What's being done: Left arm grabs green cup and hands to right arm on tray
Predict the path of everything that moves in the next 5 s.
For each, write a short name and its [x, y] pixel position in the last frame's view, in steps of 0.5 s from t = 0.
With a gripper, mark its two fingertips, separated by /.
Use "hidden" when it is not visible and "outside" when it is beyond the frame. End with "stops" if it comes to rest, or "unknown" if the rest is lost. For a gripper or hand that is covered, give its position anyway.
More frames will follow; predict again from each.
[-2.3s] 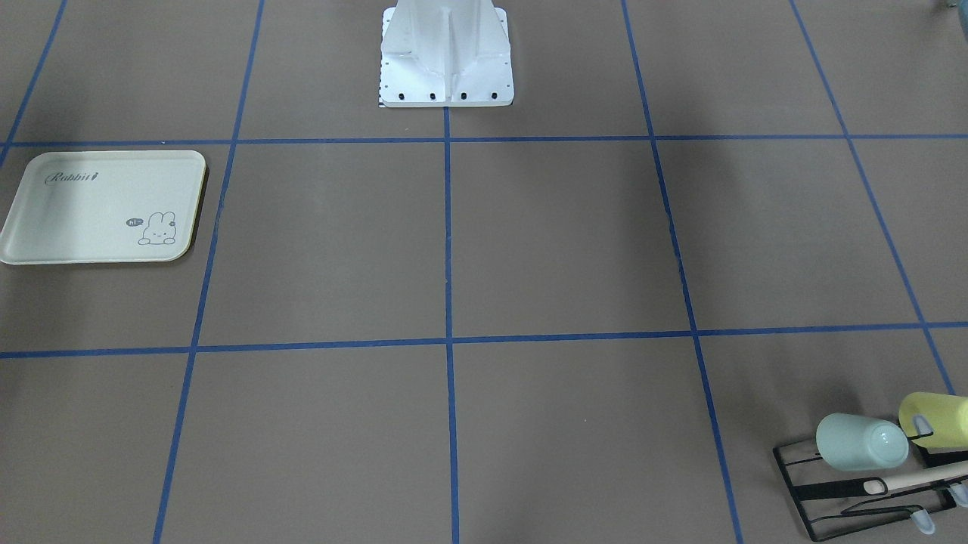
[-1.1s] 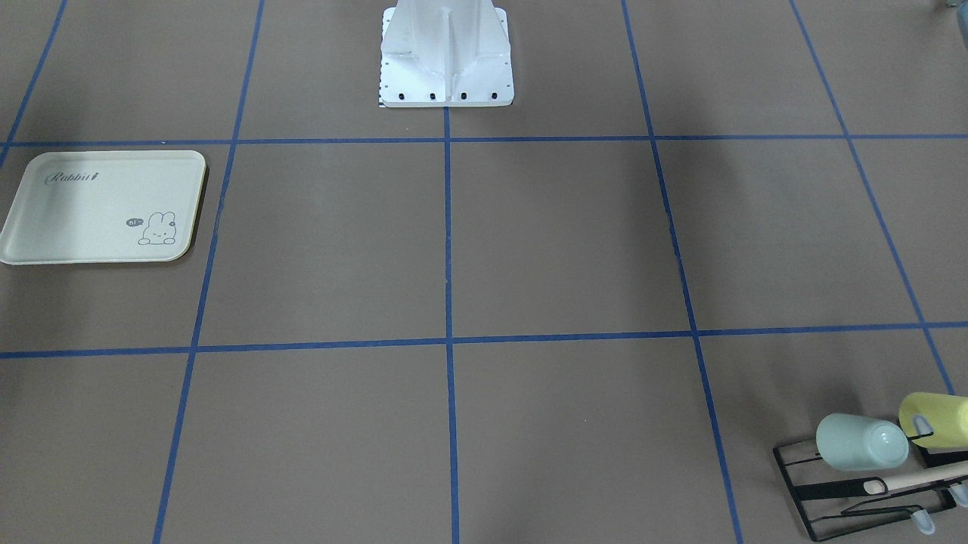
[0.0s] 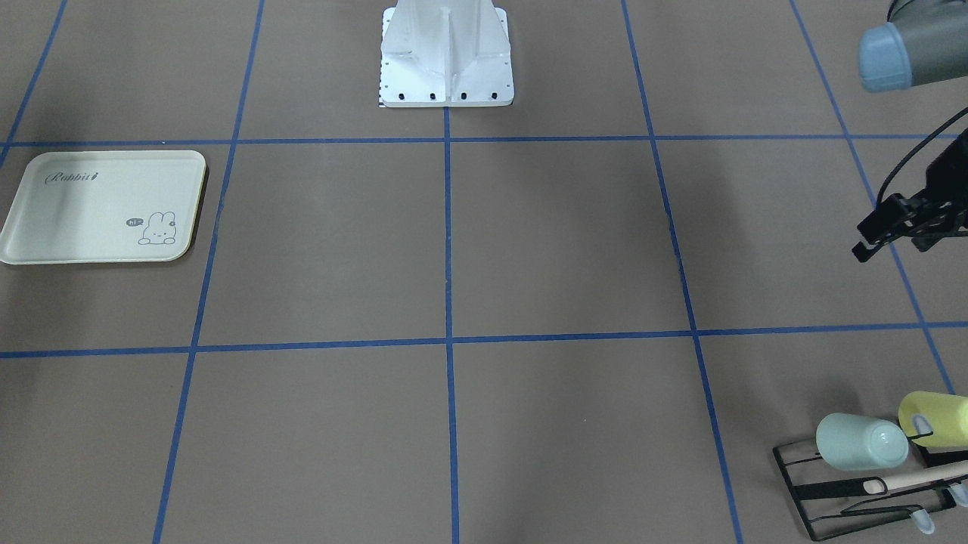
robot's left gripper: [919, 246]/[864, 255] [871, 309]/[810, 317] [868, 354]/[805, 362] [905, 391]/[843, 400] [915, 417]/[851, 426] [913, 424]/[850, 433] [908, 429]/[845, 438] [904, 428]/[841, 437] stops

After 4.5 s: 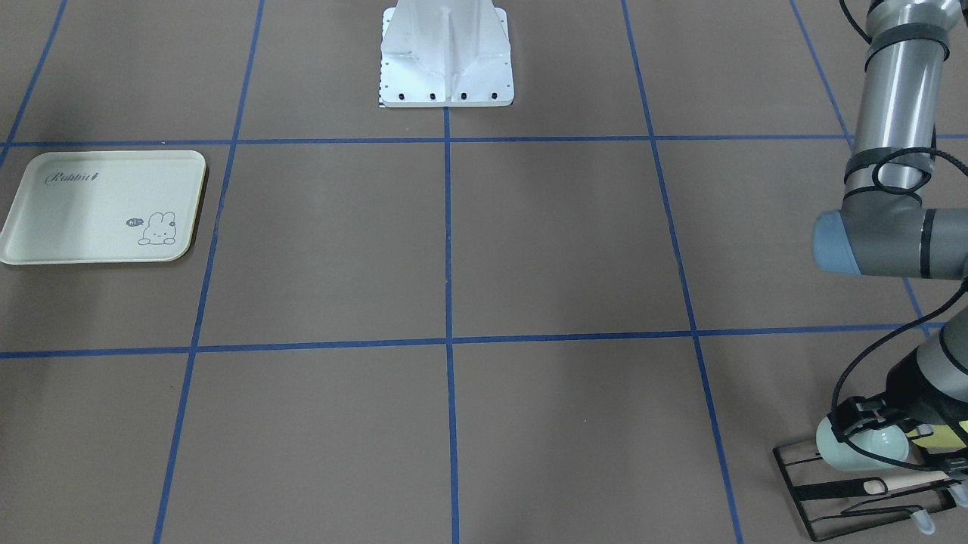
pale green cup: [862, 443] [864, 445] [865, 447] [867, 449] [883, 435] [896, 418] [844, 348] [792, 278] [689, 209] [585, 152] [507, 104]
robot's left gripper: [898, 427]/[839, 435] [898, 429]/[838, 437] [898, 432]/[842, 439] [897, 438]/[852, 444] [911, 432]/[864, 437] [937, 405]/[887, 410] [942, 360]/[891, 364] [844, 267]/[802, 267] [711, 188]/[675, 181] [611, 142]/[578, 129] [531, 93]/[496, 72]
robot's right gripper: outside outside outside outside outside outside outside outside [87, 270]/[22, 294] [142, 242]/[93, 267] [199, 181]/[168, 216]

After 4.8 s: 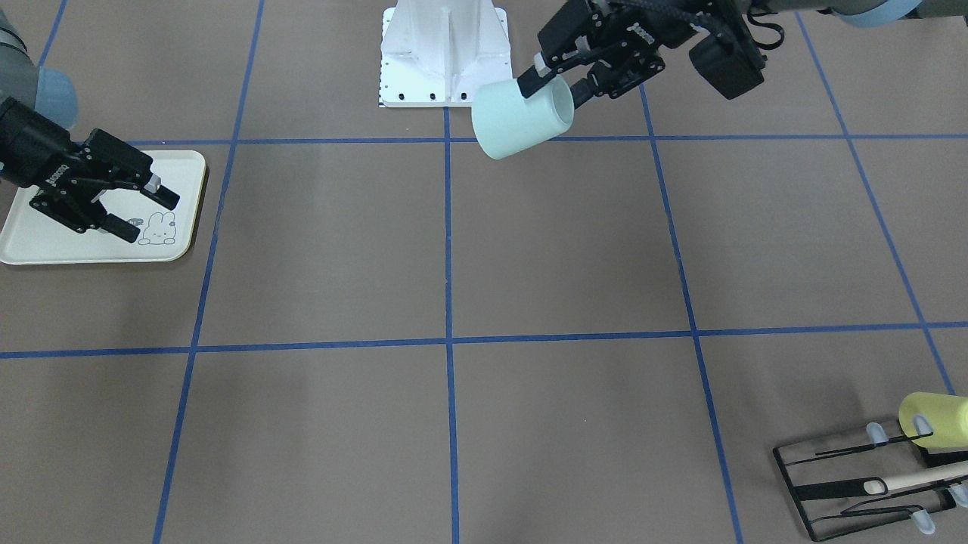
pale green cup: [522, 116] [483, 83] [444, 50] [420, 31] [413, 22] [409, 11] [403, 5] [396, 3] [389, 2] stops
robot's left gripper: [559, 110]/[525, 93] [490, 77]/[456, 50] [452, 53]/[431, 17] [455, 38]/[444, 0] [439, 27]/outside [436, 7]/outside [432, 0]/outside outside stops
robot's right gripper: [175, 206]/[138, 236] [236, 138]/[215, 180] [293, 67]/[290, 121] [329, 22]/[340, 80] outside/[360, 57] outside/[362, 60] outside/[367, 56] outside/[370, 52] outside/[373, 32] outside/[374, 16] [369, 2]/[371, 7]

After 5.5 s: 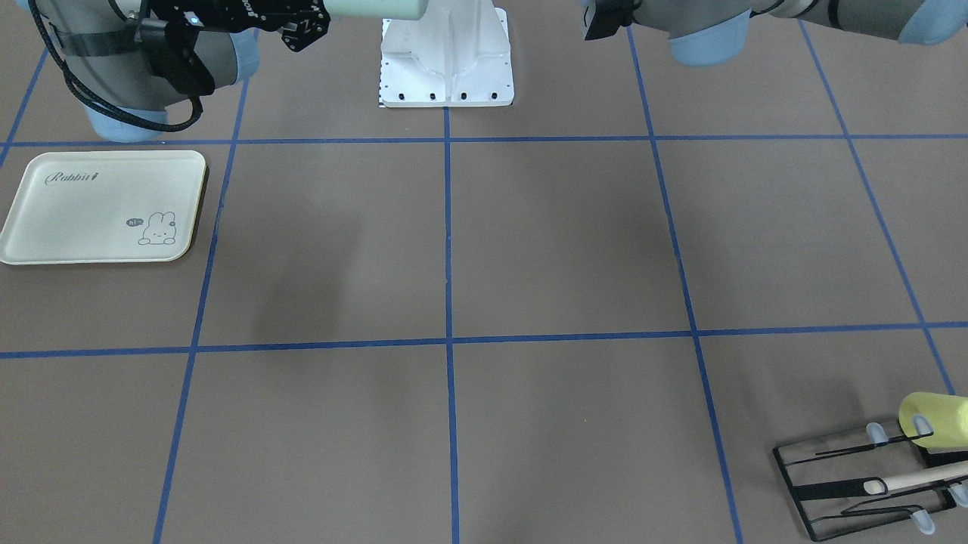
pale green cup: [375, 0] [300, 43] [203, 103] [122, 153] [90, 170] [58, 188] [64, 186] [81, 179] stops
robot's left gripper: outside [443, 1]/outside [462, 37]/outside [479, 82]/[451, 49] [508, 130]/[468, 111] [536, 157]/[488, 146] [547, 162]/[497, 154] [547, 163]/[498, 155] [546, 162]/[496, 153] [546, 163]/[496, 154] [602, 180]/[550, 174]
robot's right gripper: [367, 6]/[368, 9] [323, 44]/[323, 46] [210, 119]/[210, 121] [92, 159]/[91, 160] [41, 171]/[40, 171] [24, 186]/[22, 187] [41, 181]/[39, 182] [60, 176]/[58, 176] [56, 179]/[55, 179] [62, 178]/[30, 180] [18, 175]/outside

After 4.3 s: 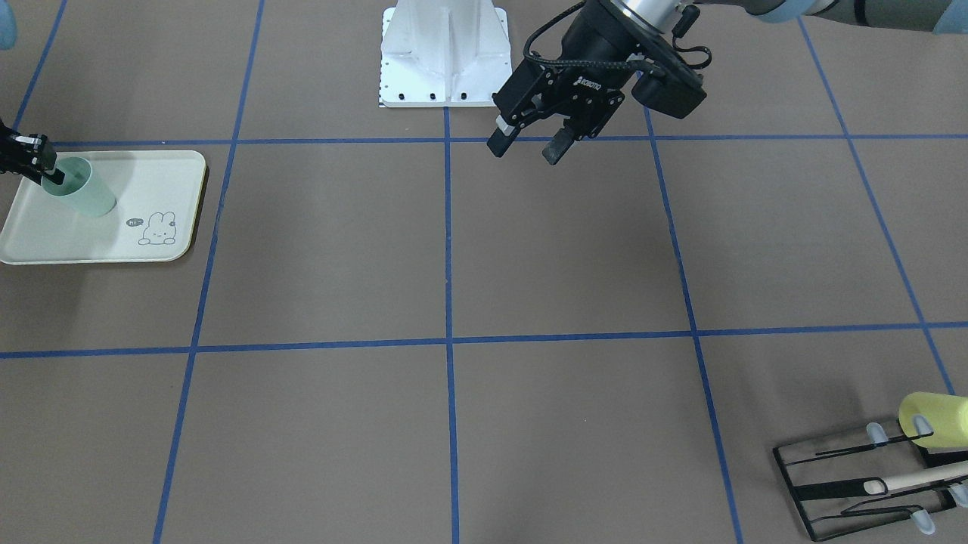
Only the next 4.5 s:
robot's left gripper: [545, 162]/[495, 153] [559, 169]/[508, 160] [681, 184]/[625, 181] [860, 169]/[796, 164] outside/[906, 151] outside/[945, 155] outside/[953, 143] stops
robot's right gripper: [57, 179]/[51, 180] [47, 176]/outside outside outside outside stops

